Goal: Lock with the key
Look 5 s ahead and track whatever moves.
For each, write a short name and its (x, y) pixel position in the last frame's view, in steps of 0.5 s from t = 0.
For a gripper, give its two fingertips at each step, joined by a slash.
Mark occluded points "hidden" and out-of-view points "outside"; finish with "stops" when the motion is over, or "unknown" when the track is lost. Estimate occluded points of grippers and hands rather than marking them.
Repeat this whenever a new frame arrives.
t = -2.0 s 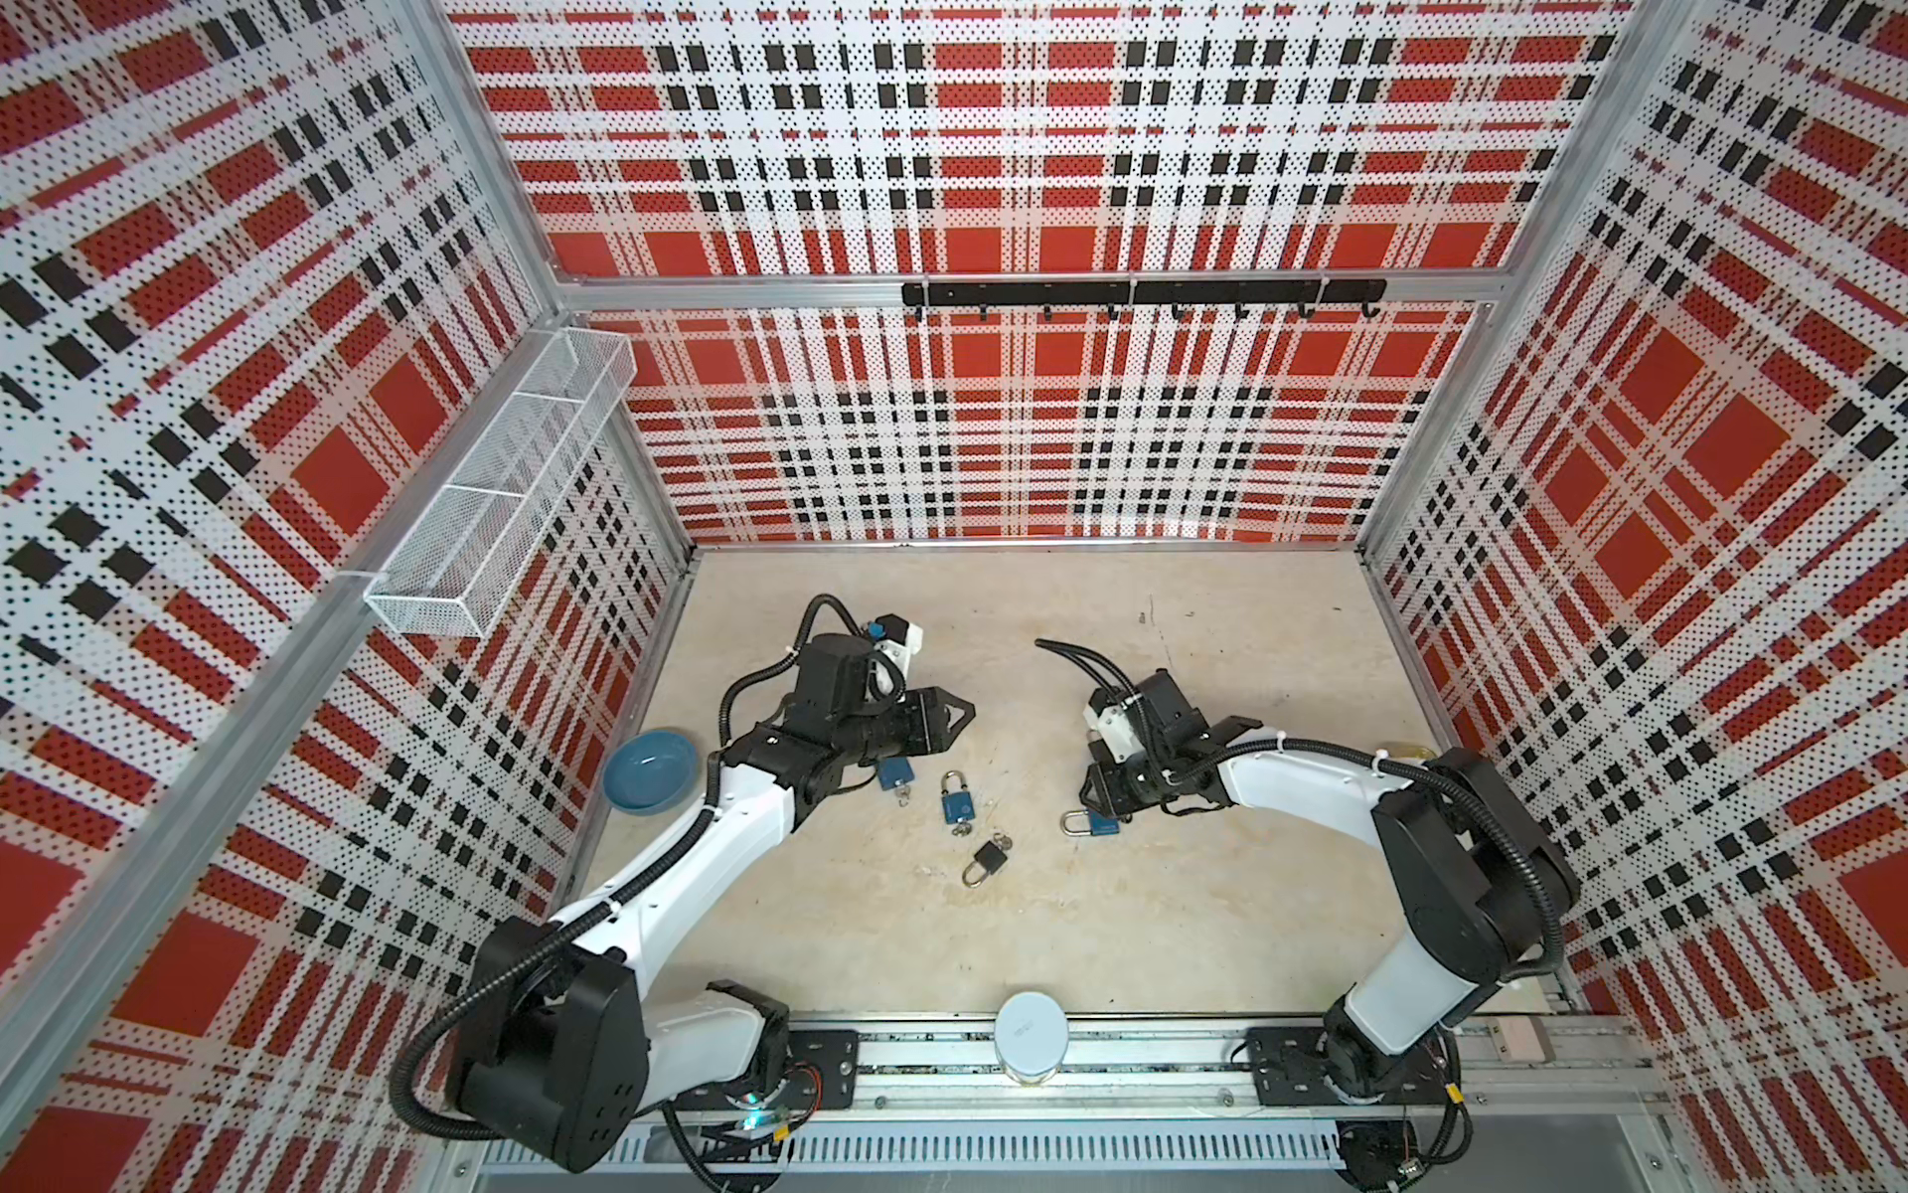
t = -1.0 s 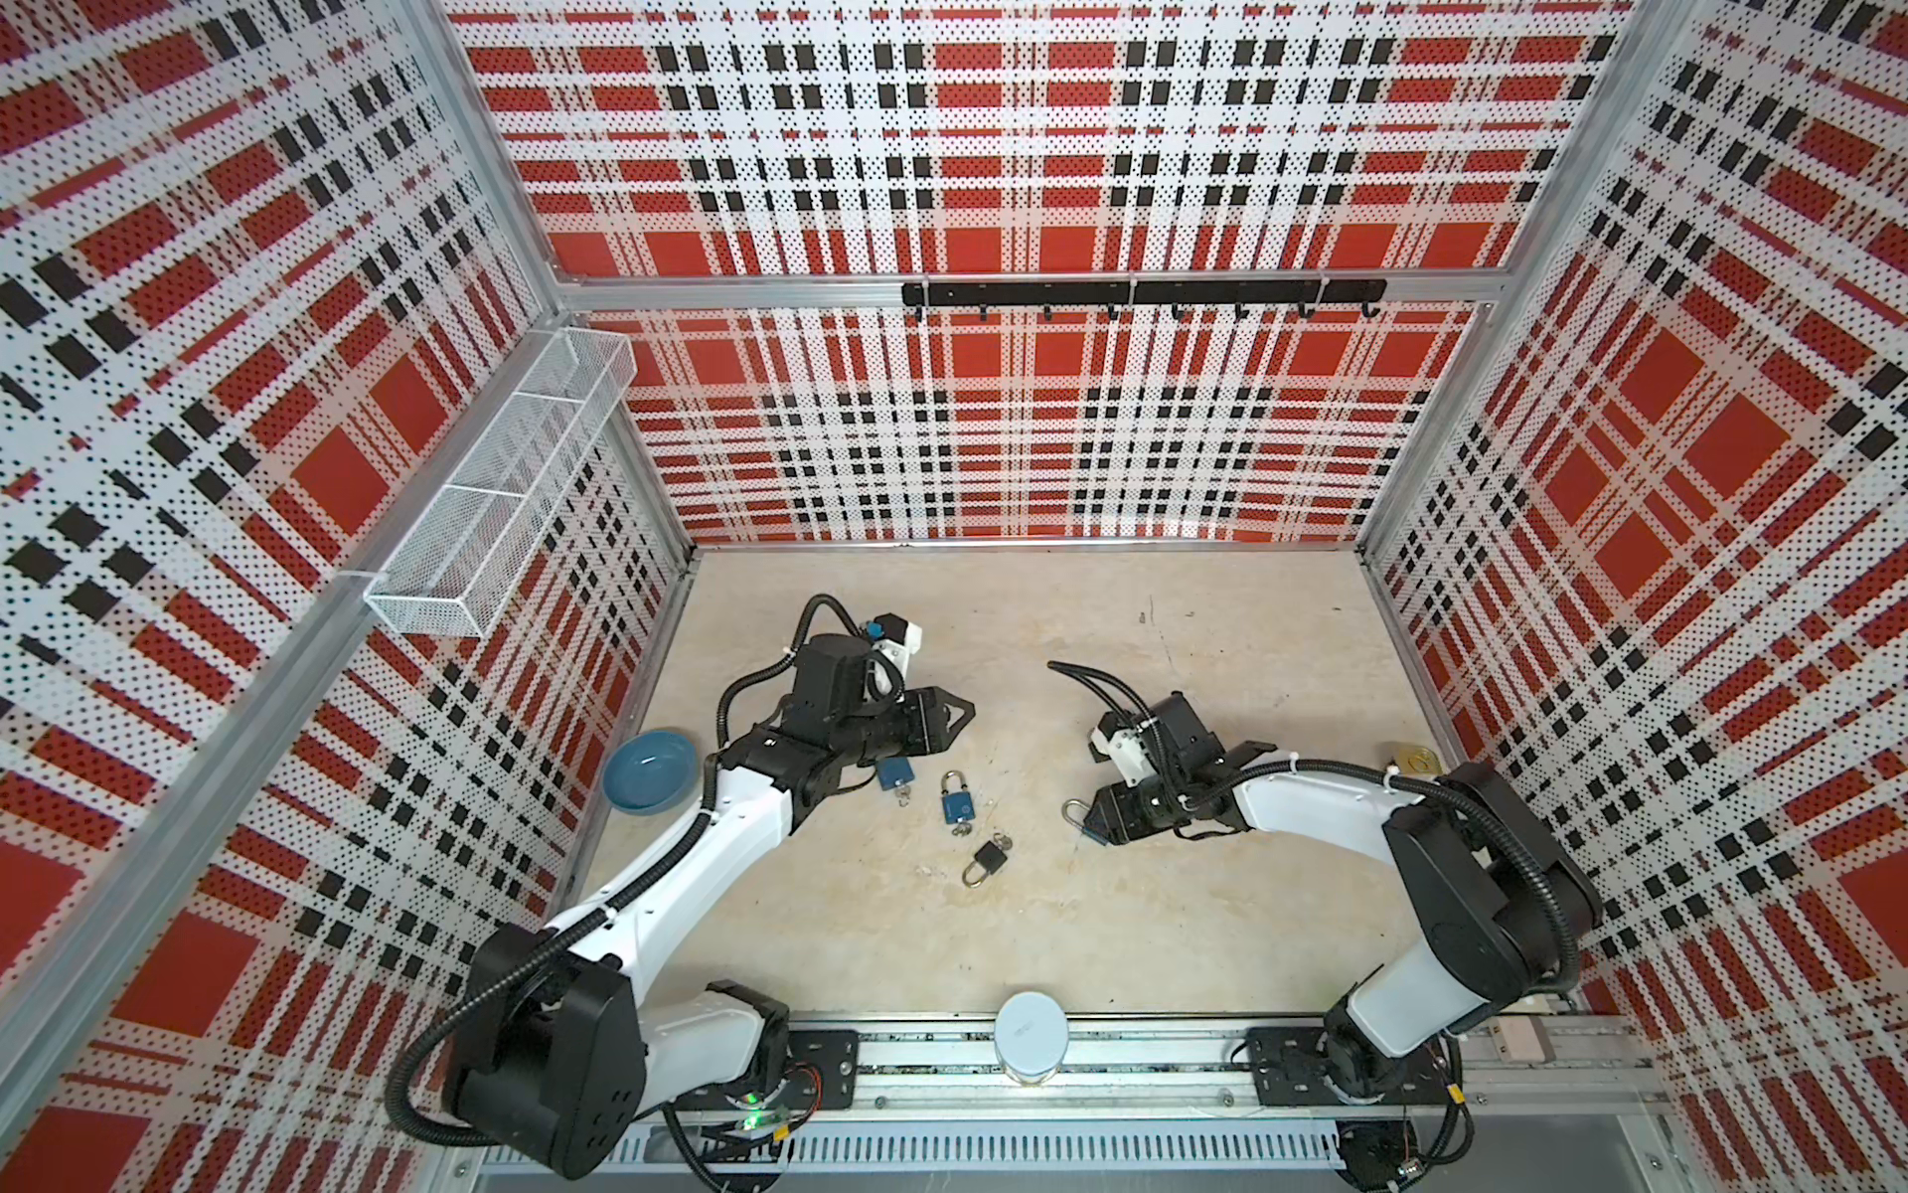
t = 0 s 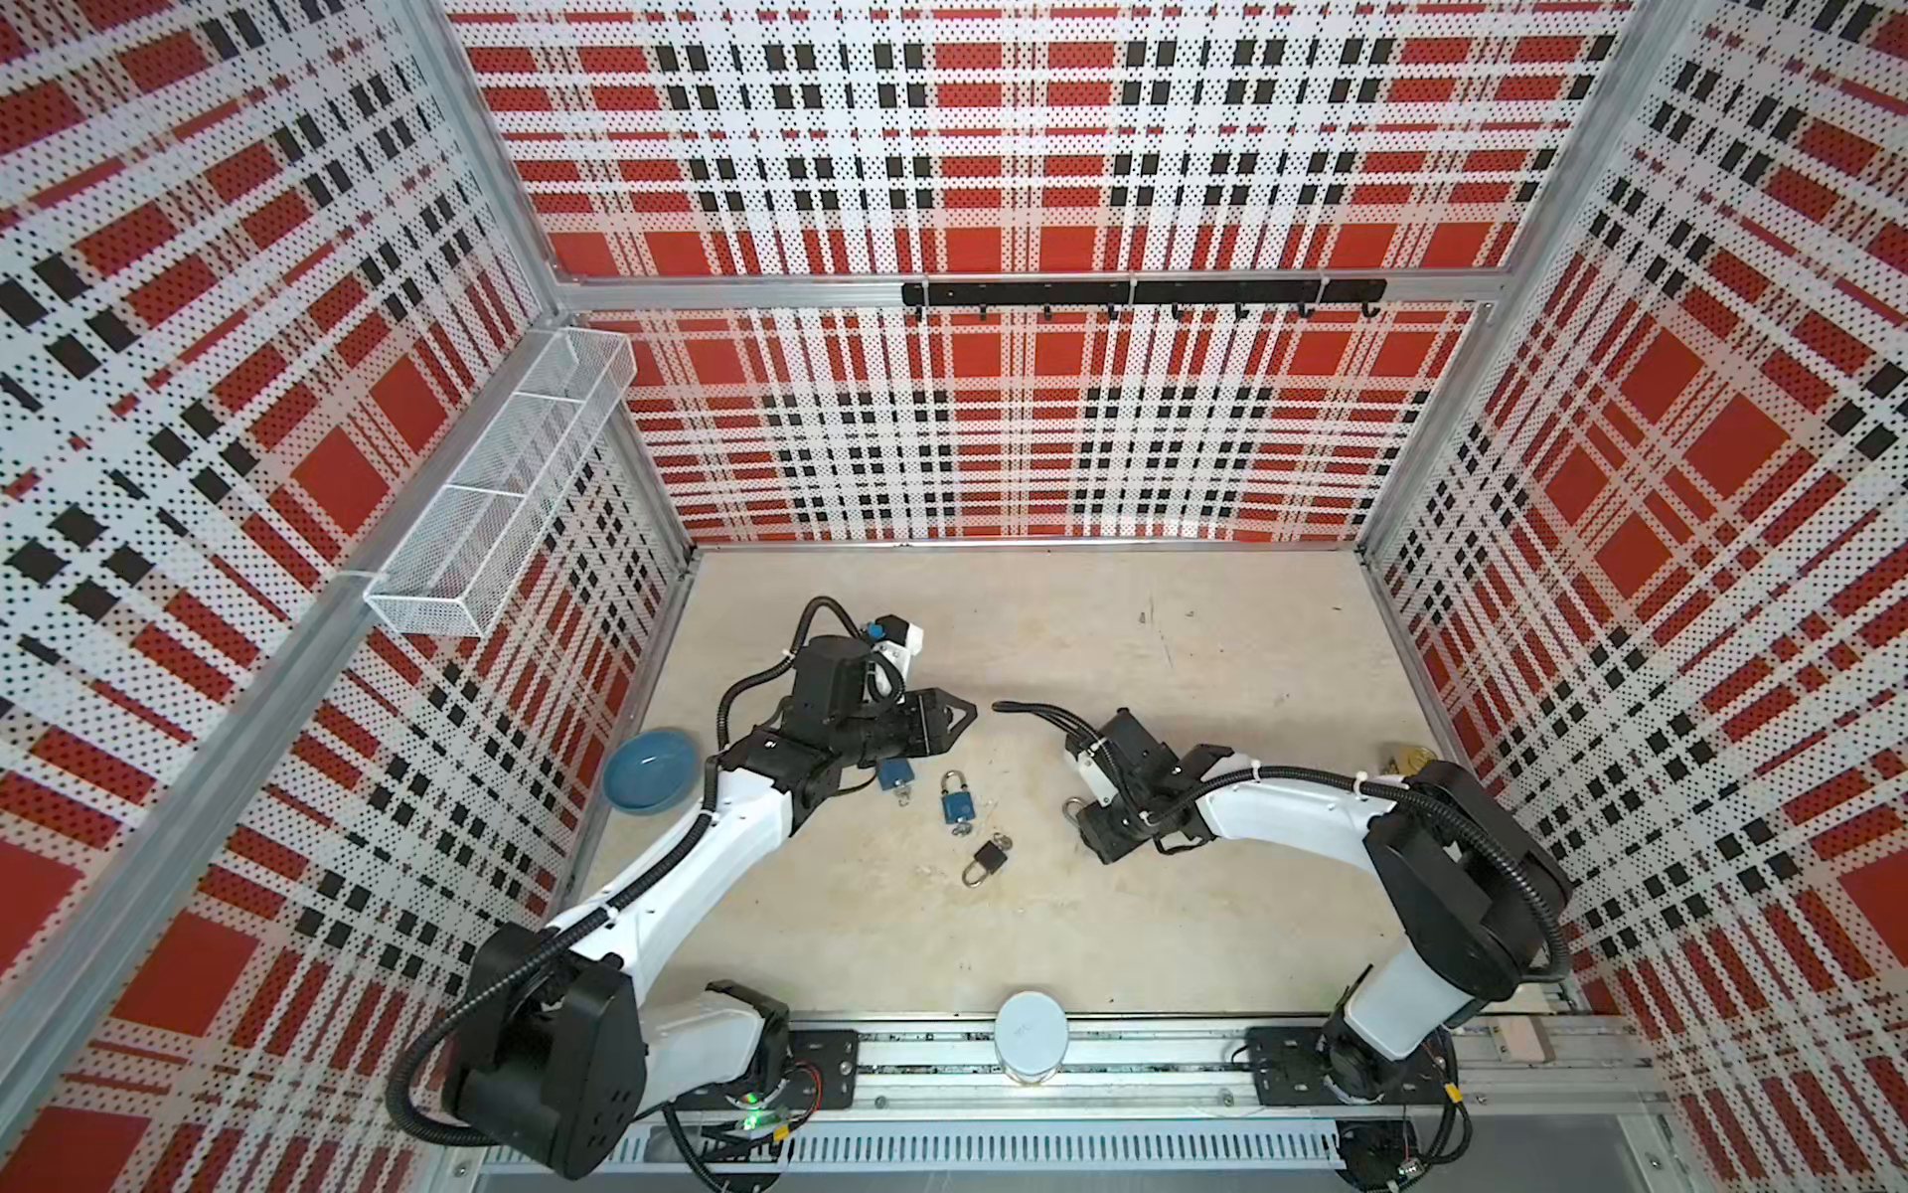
blue padlock: (1088, 820) (1088, 820) (1088, 820) hidden (1078, 775) (1073, 772) (1073, 772) (1073, 772) (1073, 769) (1071, 759) (1064, 709)
robot's left gripper: (951, 714)/(973, 712) (950, 713)/(972, 711) (939, 706)/(960, 703) (964, 726)/(983, 725) (1020, 737)/(1042, 737) (1039, 744)/(1055, 743) (1045, 748)/(1060, 747) (1051, 752)/(1060, 751) (1057, 757)/(1059, 757) (1060, 745)/(1061, 745) (1042, 698)/(1043, 697)
robot's right gripper: (1086, 838)/(1113, 820) (1084, 836)/(1108, 819) (1085, 835)/(1105, 820) (1079, 798)/(1099, 782) (1072, 792)/(1091, 775) (1067, 792)/(1086, 775) (1065, 790)/(1084, 773) (1065, 788)/(1083, 771) (1065, 789)/(1084, 772) (1059, 784)/(1085, 761) (1089, 722)/(1114, 708)

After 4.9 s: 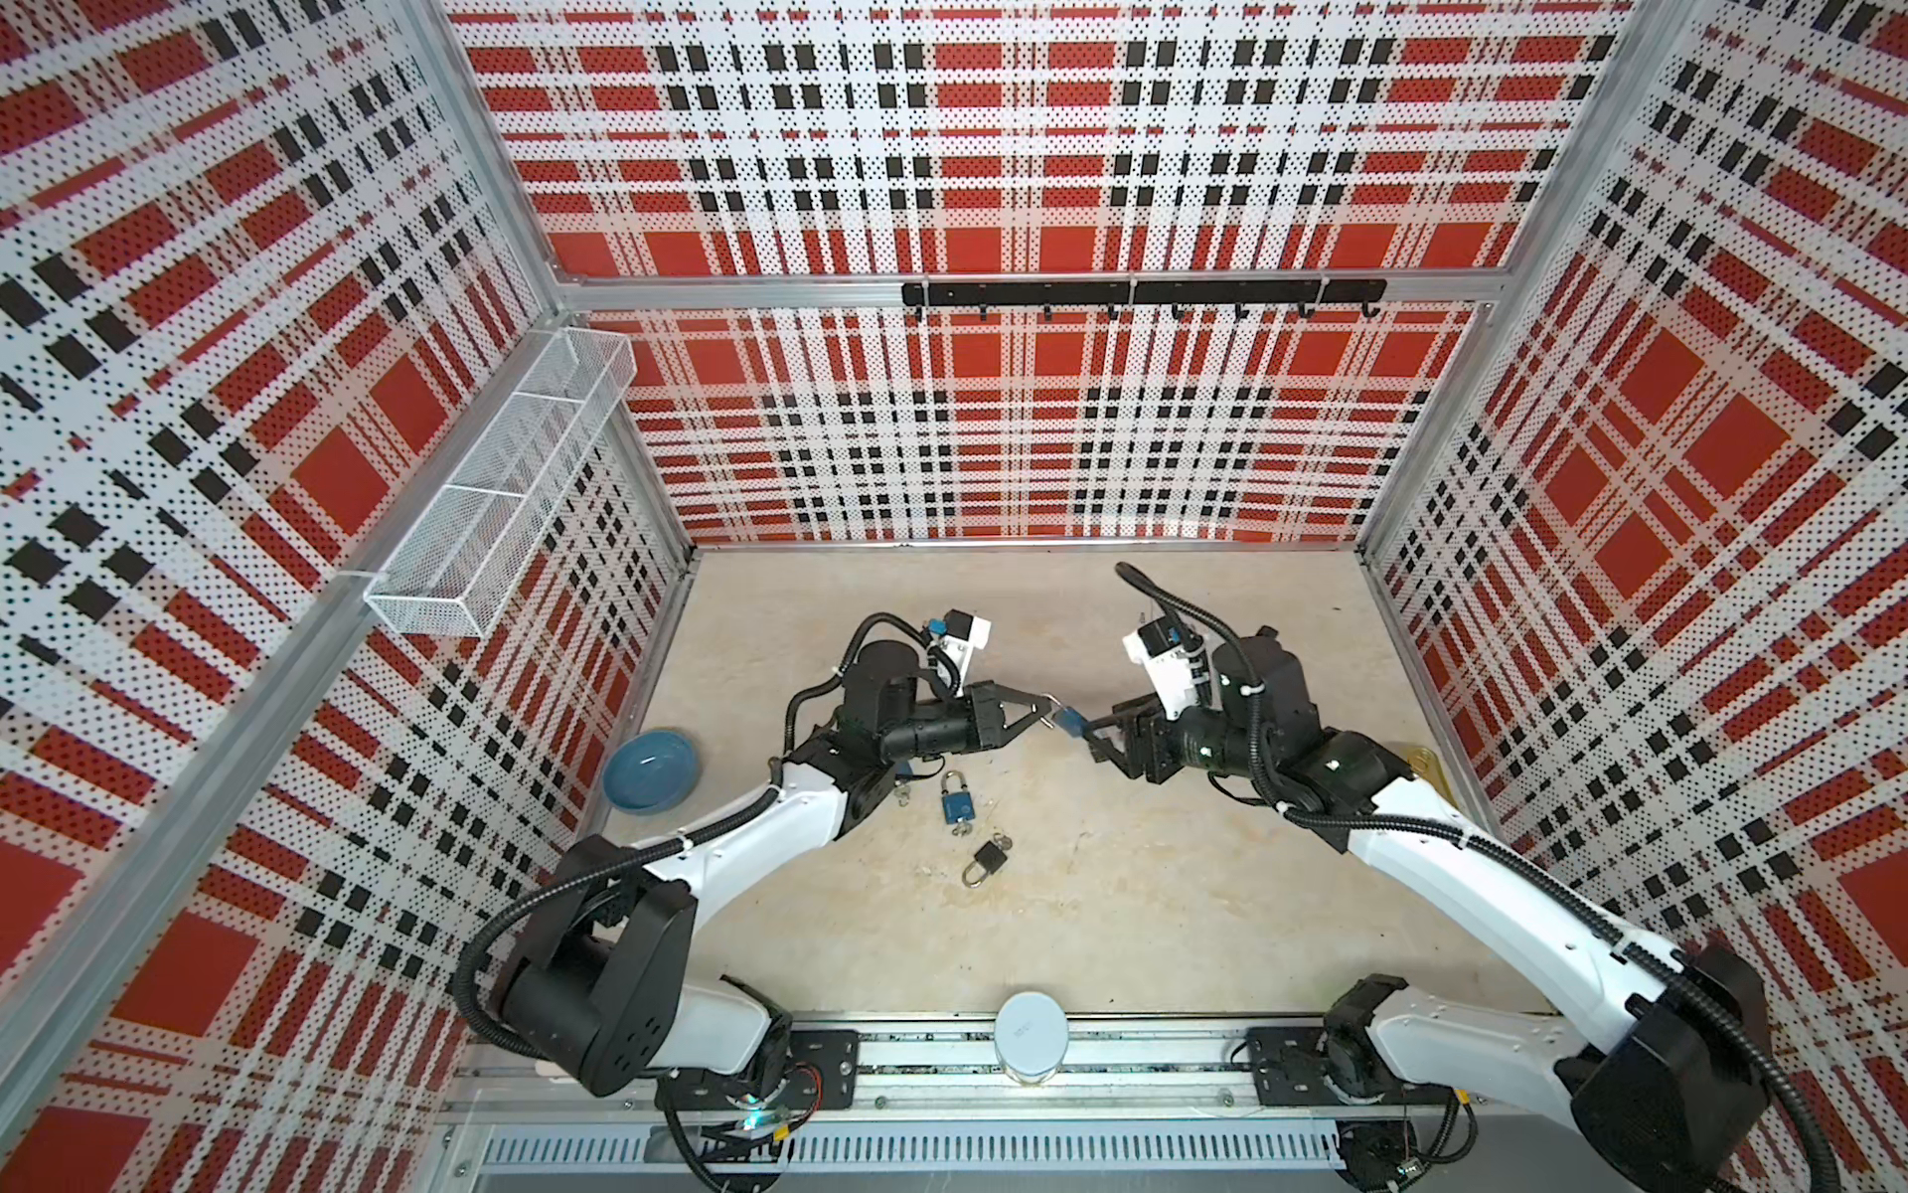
blue padlock: (1064, 716) (1061, 680) (1061, 677) (1061, 677) (1061, 676) (1061, 674) (1064, 679) (1067, 685) (1067, 688) (1072, 699) (1073, 708)
robot's left gripper: (1045, 707)/(1046, 706) (1037, 674)/(1038, 673) (1039, 672)/(1040, 671) (1039, 671)/(1039, 670) (1039, 666)/(1040, 665) (1036, 664)/(1037, 663) (1038, 666)/(1039, 665) (1043, 668)/(1044, 668) stops
robot's right gripper: (1082, 731)/(1110, 715) (1084, 700)/(1102, 684) (1063, 682)/(1076, 667) (1061, 679)/(1069, 667) (1057, 683)/(1064, 672) (1058, 684)/(1061, 680) (1057, 690)/(1059, 686) (1063, 700)/(1065, 696) (1064, 705)/(1065, 703) (1070, 717)/(1072, 715) (1072, 729)/(1074, 726)

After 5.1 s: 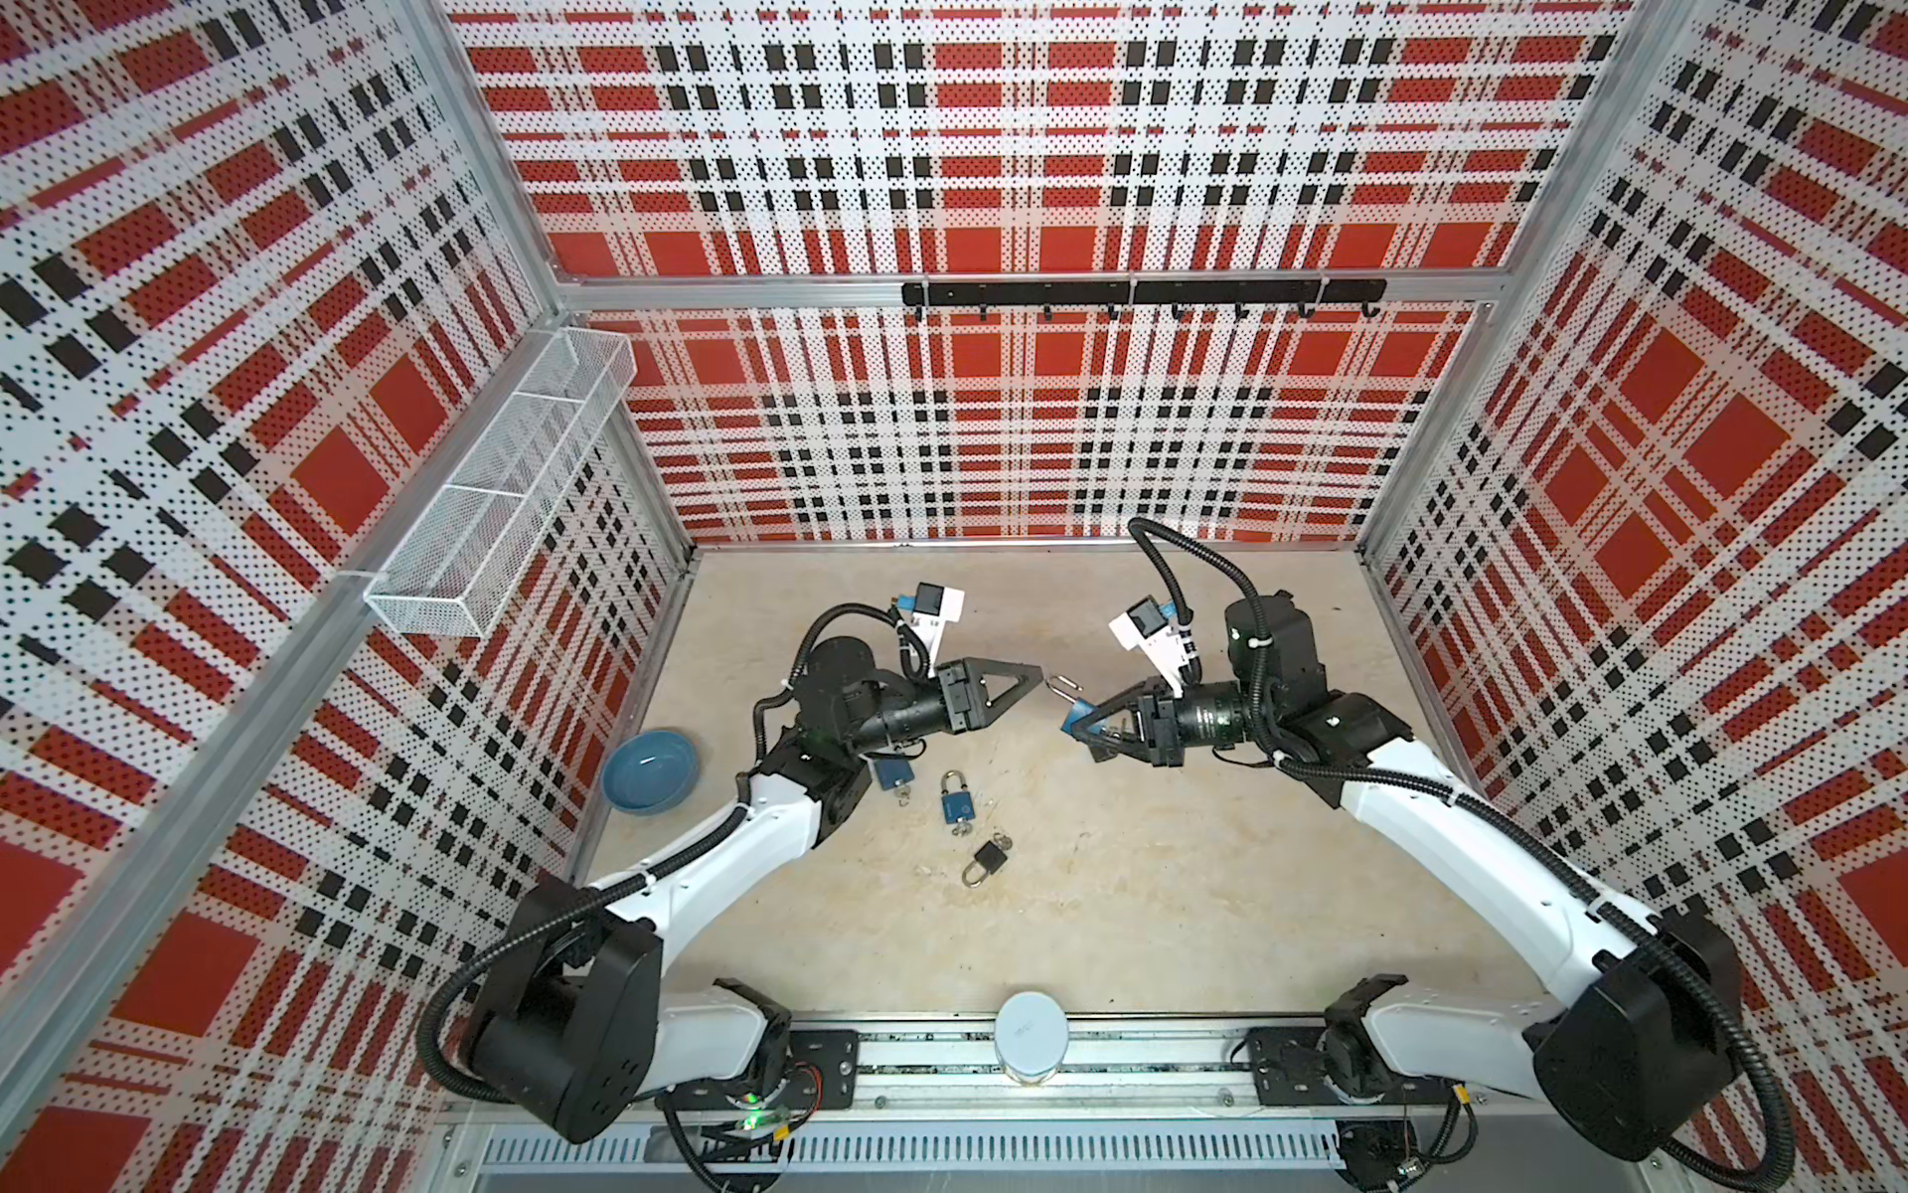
robot's left gripper: (1030, 675)/(1038, 674) (1048, 669)/(1055, 668) (1058, 667)/(1062, 666) (1053, 667)/(1056, 667) (1058, 684)/(1061, 683) (1054, 690)/(1058, 690) (1052, 707)/(1056, 706) stops

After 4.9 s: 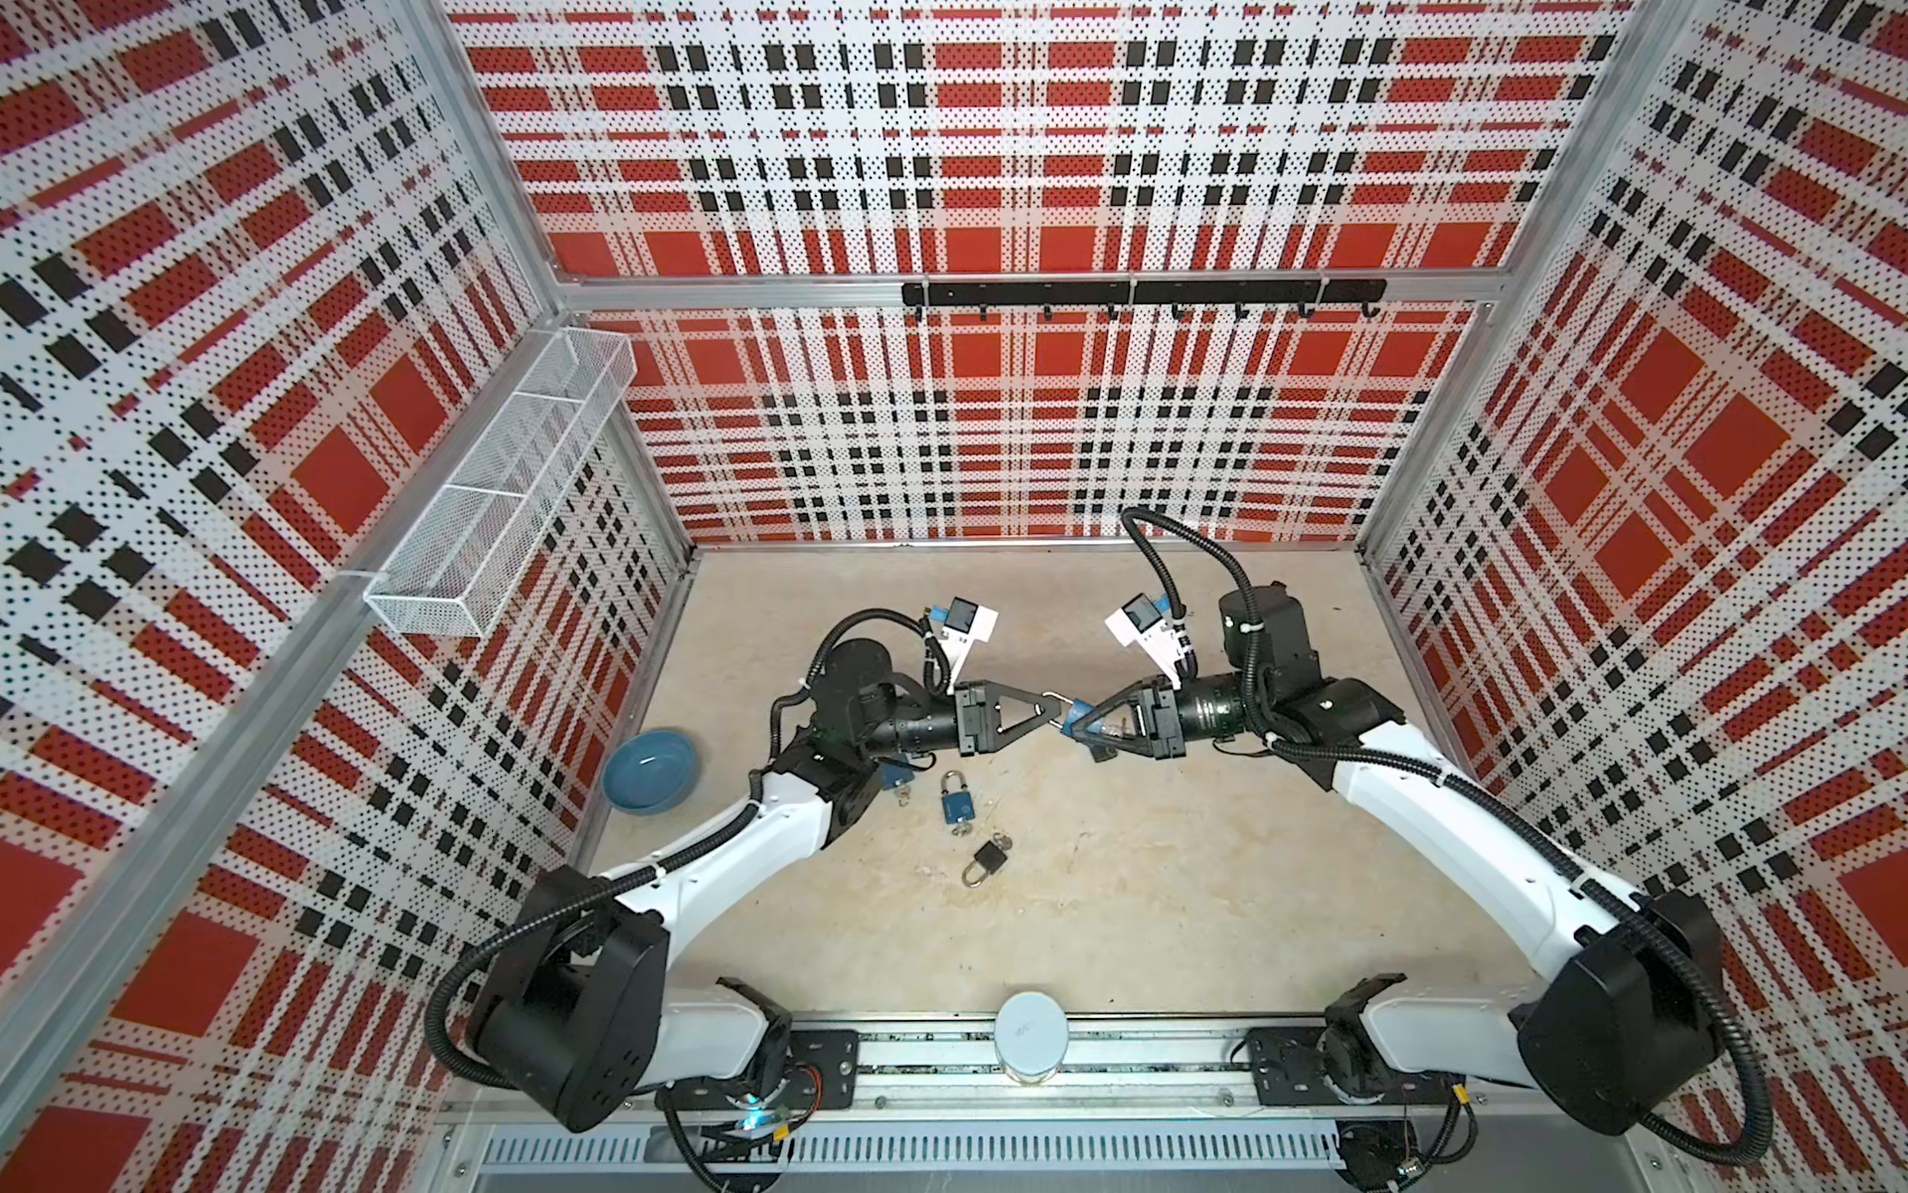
blue padlock: (1070, 713) (1076, 710) (1081, 707) (1083, 705) (1072, 709) (1058, 712) (1052, 710) (1050, 706) (1049, 702) (1049, 698) (1026, 671)
robot's left gripper: (1058, 709)/(1059, 710) (1067, 708)/(1068, 708) (1076, 704)/(1078, 704) (1081, 699)/(1083, 699) (1063, 704)/(1065, 705) (1056, 710)/(1058, 710) (1034, 696)/(1035, 696) (1035, 692)/(1036, 693) (1036, 686)/(1037, 686) (1036, 684)/(1037, 684) (1013, 660)/(1014, 660)

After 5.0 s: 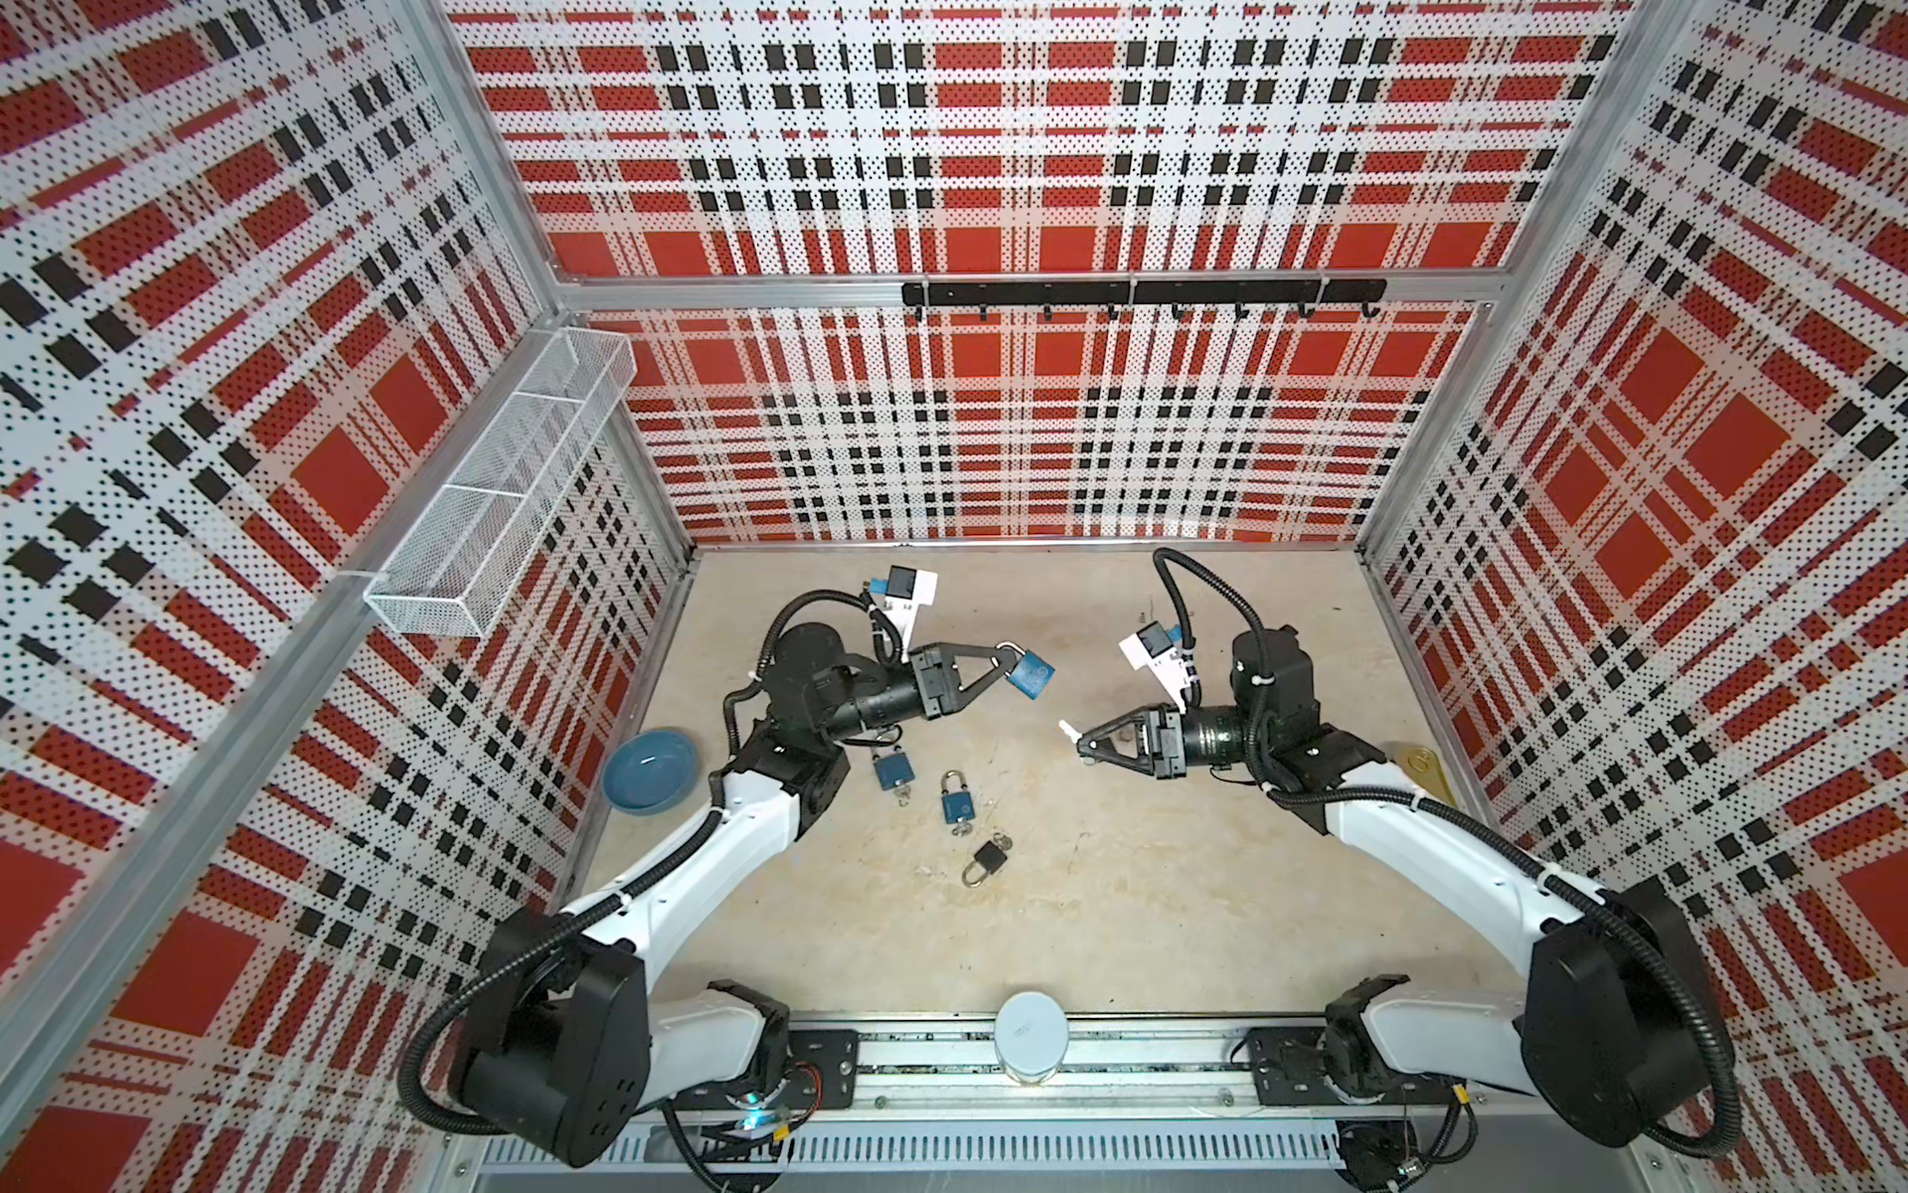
blue padlock: (1026, 671) (1076, 737) (1099, 781) (1121, 826) stops
small silver key: (1070, 731) (1133, 719) (1157, 734) (1181, 749) (1184, 759) (1187, 770) (1187, 783) (1174, 808) (1158, 824) stops
robot's left gripper: (1013, 660)/(1014, 660) (1066, 722)/(1067, 722) (1113, 798)/(1115, 798) (1122, 812)/(1124, 812) (1120, 824)/(1123, 825) (1107, 820)/(1126, 825) (1100, 810)/(1124, 816) (1093, 755)/(1119, 762) (1042, 734)/(1069, 737) (1026, 736)/(1052, 737) (1001, 737)/(1027, 737)
robot's right gripper: (1079, 745)/(1079, 744) (1139, 733)/(1139, 733) (1181, 746)/(1182, 747) (1184, 760)/(1185, 761) (1186, 772)/(1187, 772) (1188, 782)/(1188, 782) (1196, 788)/(1196, 789) (1179, 830)/(1180, 830) (1160, 838)/(1161, 839) (1144, 830)/(1149, 831) (1145, 801)/(1162, 804)

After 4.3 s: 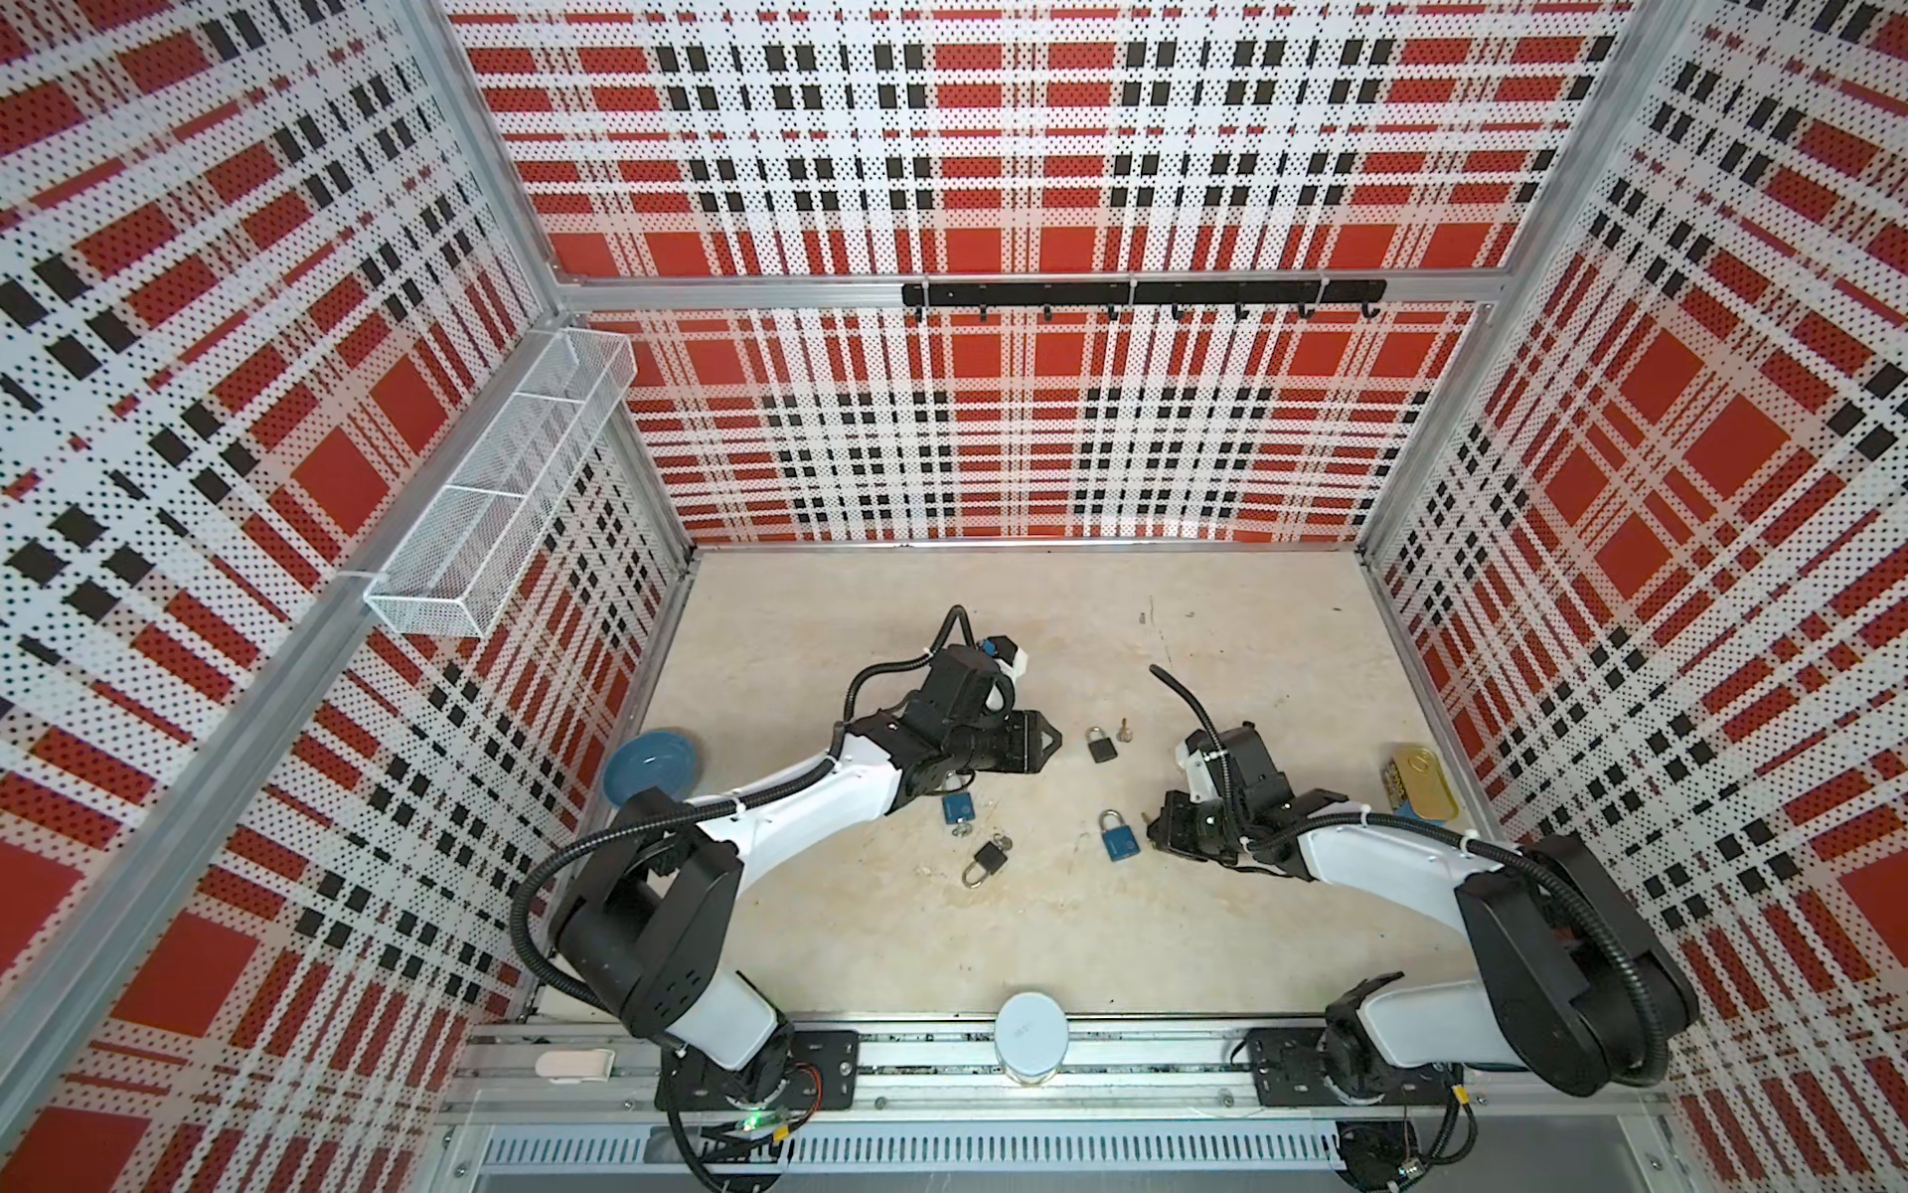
robot's left gripper: (1032, 738)/(1058, 739) (1016, 733)/(1042, 733) (939, 762)/(966, 758) (813, 772)/(840, 753) (796, 785)/(819, 764) (799, 781)/(822, 760) (799, 782)/(821, 761) (802, 783)/(823, 761) (800, 783)/(821, 761) (842, 776)/(863, 760) (918, 747)/(937, 736)
robot's right gripper: (1149, 831)/(1150, 832) (1146, 824)/(1160, 828) (1094, 772)/(1113, 769) (988, 801)/(1020, 788) (948, 795)/(982, 783) (940, 808)/(975, 794) (954, 808)/(976, 798) (953, 809)/(979, 797) (954, 808)/(975, 797) (963, 794)/(984, 779) (972, 782)/(993, 765)

